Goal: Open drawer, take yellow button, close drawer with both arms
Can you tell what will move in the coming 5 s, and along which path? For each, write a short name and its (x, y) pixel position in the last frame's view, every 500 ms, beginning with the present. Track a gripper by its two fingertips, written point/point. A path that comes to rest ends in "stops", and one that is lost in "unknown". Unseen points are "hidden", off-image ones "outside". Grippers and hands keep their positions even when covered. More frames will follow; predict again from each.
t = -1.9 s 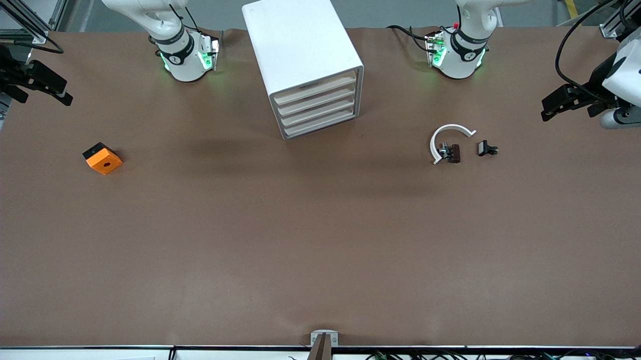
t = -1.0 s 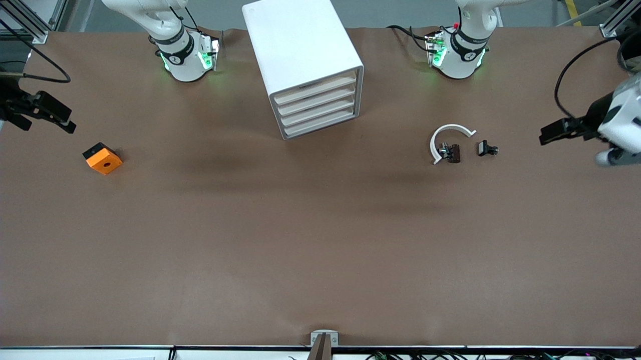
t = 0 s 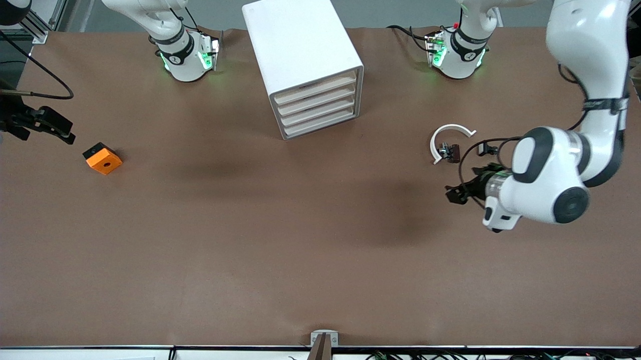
white top drawer: (304, 58) (304, 58) (304, 58) (304, 58) (304, 58) (304, 58) (304, 58) (304, 58) (304, 58) (311, 74) (319, 90)
robot's left gripper: (449, 188)/(474, 171) (390, 189)/(406, 167) (365, 176)/(373, 150) (346, 141)/(348, 115) (337, 115)/(338, 97) (330, 106)/(330, 93) (327, 103)/(326, 92) (330, 99)/(329, 87) (327, 91)/(326, 81) (326, 85)/(326, 83) (340, 114)/(339, 112)
robot's right gripper: (28, 138)/(70, 141) (33, 139)/(75, 142) (34, 139)/(76, 142) (58, 135)/(101, 136) (108, 113)/(149, 120) (151, 99)/(190, 109) (158, 105)/(196, 116) (166, 111)/(202, 121) (179, 116)/(214, 126) (214, 112)/(245, 127) (260, 107)/(286, 127)

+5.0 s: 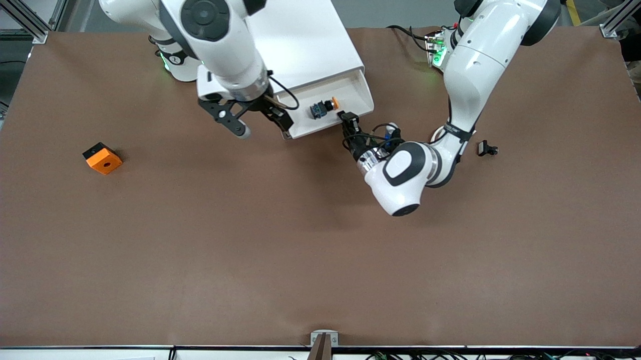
white top drawer: (319, 90) (321, 96) (322, 97) (322, 97) (322, 97) (322, 97) (322, 97) (322, 97) (321, 95) (315, 82) (310, 70)
yellow push button with dark body: (324, 108) (326, 114) (327, 114) (327, 114) (327, 114) (328, 113) (320, 110) (257, 100) (151, 118) (146, 143) (141, 169)
robot's left gripper: (340, 114)/(339, 112) (341, 128)/(341, 118) (357, 161)/(357, 138) (392, 188)/(397, 161) (409, 187)/(429, 163) (437, 187)/(464, 167) (440, 184)/(471, 169) (399, 187)/(431, 176) (351, 170)/(381, 162) (326, 147)/(354, 138) (312, 126)/(339, 117)
robot's right gripper: (260, 107)/(286, 127) (304, 102)/(326, 124) (304, 107)/(325, 130) (305, 106)/(325, 128) (306, 105)/(324, 126) (314, 110)/(324, 120) (313, 112)/(322, 122) (245, 105)/(259, 113) (129, 138)/(146, 140) (103, 180)/(118, 180) (118, 193)/(132, 192)

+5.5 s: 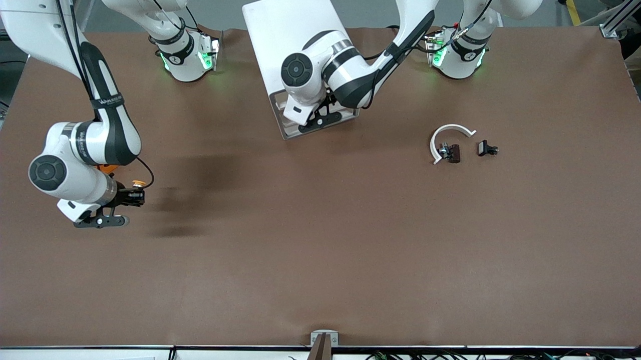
yellow push button with dark body: (136, 192) (142, 198) (147, 203) stops
robot's left gripper: (305, 111)/(331, 102) (304, 107)/(330, 99) (311, 119)/(337, 110) (351, 174)/(378, 158) (430, 202)/(459, 184) (487, 195)/(521, 180) (512, 171)/(550, 157) (526, 151)/(567, 139) (543, 147)/(585, 139) (543, 135)/(585, 129) (540, 124)/(582, 119)
robot's right gripper: (126, 203)/(139, 202) (133, 207)/(146, 206) (136, 213)/(148, 212) (134, 215)/(147, 215) (123, 212)/(149, 210) (108, 201)/(139, 200) (109, 179)/(143, 181) (100, 146)/(137, 149) (74, 126)/(115, 130) (39, 118)/(80, 124) (36, 129)/(75, 136)

